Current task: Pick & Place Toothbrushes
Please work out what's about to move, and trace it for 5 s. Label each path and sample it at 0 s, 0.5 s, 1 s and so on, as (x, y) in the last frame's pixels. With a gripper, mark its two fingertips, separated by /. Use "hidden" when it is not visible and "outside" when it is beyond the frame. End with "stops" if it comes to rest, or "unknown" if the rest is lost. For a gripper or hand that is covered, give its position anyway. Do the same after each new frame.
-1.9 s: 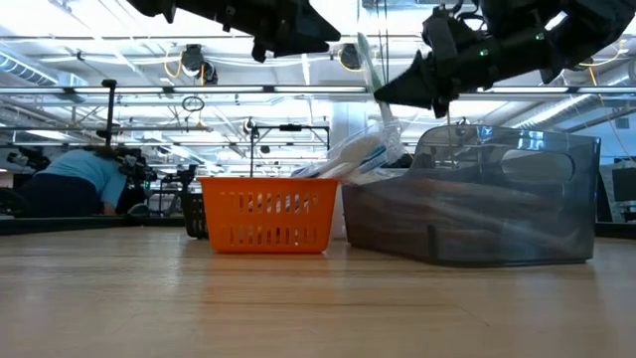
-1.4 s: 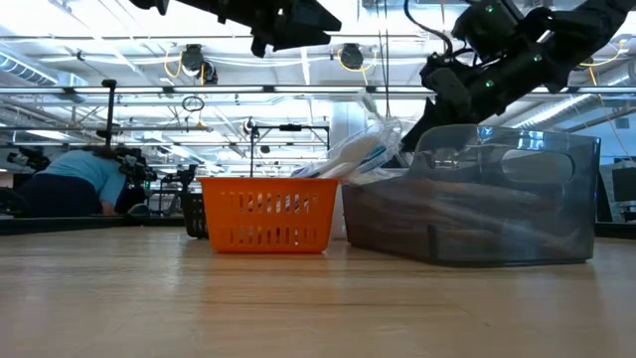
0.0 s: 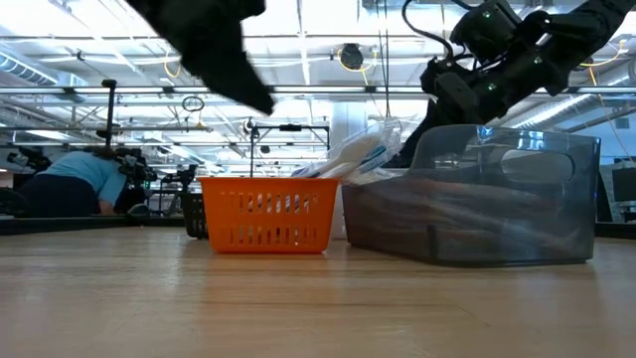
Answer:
robot's left gripper: (276, 108)/(277, 101) (166, 142)/(164, 120) outside outside outside outside outside outside outside outside (159, 90)/(159, 90)

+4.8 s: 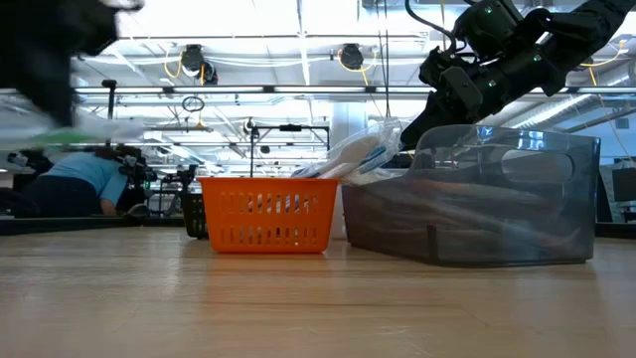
wrapped green toothbrush: (62, 133) (214, 87) (308, 55) (350, 55) (364, 60) (365, 61) (364, 64) (379, 85) (396, 110) (408, 131) hidden
robot's left gripper: (59, 134)/(59, 134) (249, 65)/(249, 65) (312, 30)/(312, 30) (348, 40)/(348, 40) (361, 45)/(361, 45) (361, 46)/(361, 46) (360, 49)/(361, 49) (340, 72)/(349, 66) (299, 75)/(309, 69) stops
robot's right gripper: (397, 142)/(399, 146) (397, 141)/(399, 146) (383, 103)/(382, 111) (376, 36)/(373, 49) (374, 21)/(370, 35) (351, 18)/(349, 28) (348, 33)/(348, 33) (350, 55)/(350, 55) (371, 81)/(371, 81) (387, 123)/(387, 123) (388, 132)/(389, 136)

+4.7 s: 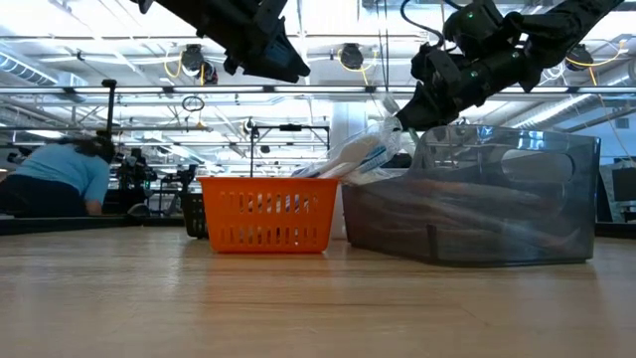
robot's left gripper: (299, 78)/(309, 72) (299, 78)/(310, 71) (267, 96)/(276, 92) (183, 94)/(189, 86) (164, 123)/(166, 114) stops
robot's right gripper: (388, 126)/(388, 126) (388, 136)/(389, 141) (404, 131)/(404, 141) (484, 67)/(469, 83) (503, 68)/(485, 83) (503, 74)/(485, 90) (541, 0)/(518, 18) stops

